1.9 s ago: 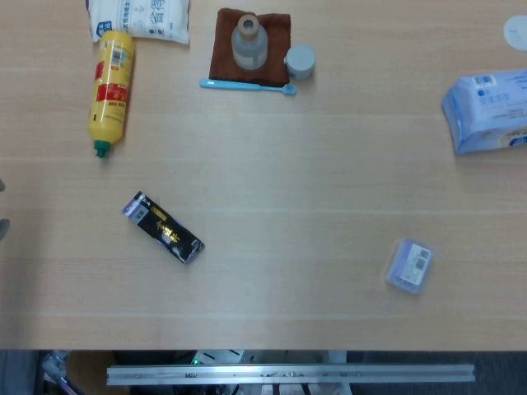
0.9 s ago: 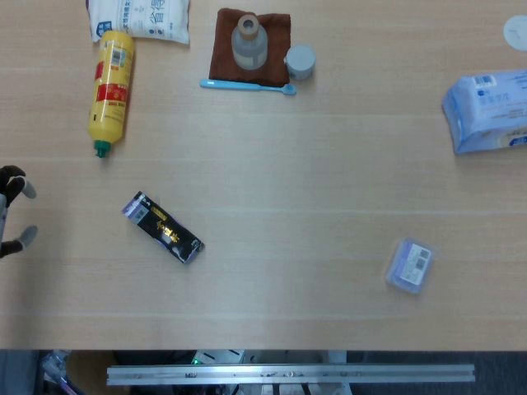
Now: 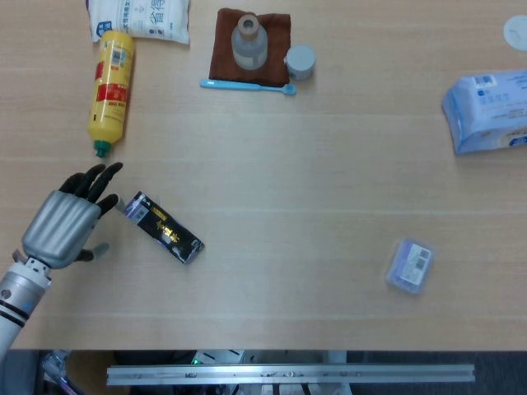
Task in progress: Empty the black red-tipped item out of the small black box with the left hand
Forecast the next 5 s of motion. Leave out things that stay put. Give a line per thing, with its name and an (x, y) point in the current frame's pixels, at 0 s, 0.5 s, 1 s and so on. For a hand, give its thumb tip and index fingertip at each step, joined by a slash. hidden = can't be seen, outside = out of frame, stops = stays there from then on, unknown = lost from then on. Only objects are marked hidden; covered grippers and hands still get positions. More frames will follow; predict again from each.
small black box: (163, 228) (163, 228) (163, 228) (163, 228) (161, 231) (150, 235) (114, 226) (82, 222) (70, 222) stops
left robot hand: (106, 245)/(123, 208) (132, 249)/(152, 213) (138, 249)/(166, 207) (148, 252)/(175, 211) (151, 253)/(177, 217) (142, 251)/(164, 219) (106, 241)/(124, 211) (75, 239)/(88, 206) (63, 239)/(77, 198) (86, 240)/(104, 199) (93, 240)/(111, 202)

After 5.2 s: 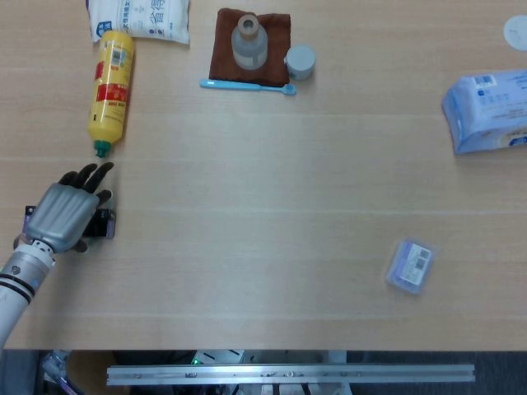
small black box: (70, 222) (70, 222) (68, 223) (75, 216) (90, 196) (107, 182) (111, 176) (111, 173) (111, 168) (87, 167) (50, 175)
left robot hand: (91, 239)/(110, 203) (89, 239)/(107, 204) (87, 239)/(105, 206) (91, 235)/(108, 203) (97, 215)/(110, 179) (104, 200)/(111, 163) (106, 194)/(111, 157) (104, 191)/(110, 154) (101, 185)/(108, 148) (80, 183)/(89, 150) (47, 188)/(57, 160)

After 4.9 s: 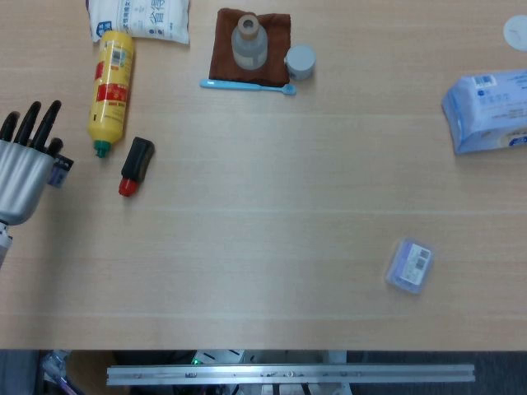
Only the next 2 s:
small black box: (54, 170) (30, 194) (23, 210) stops
left robot hand: (51, 183)/(61, 156) (30, 210)/(40, 180) (32, 226)/(46, 188) (31, 221)/(51, 161) (38, 180)/(41, 143)

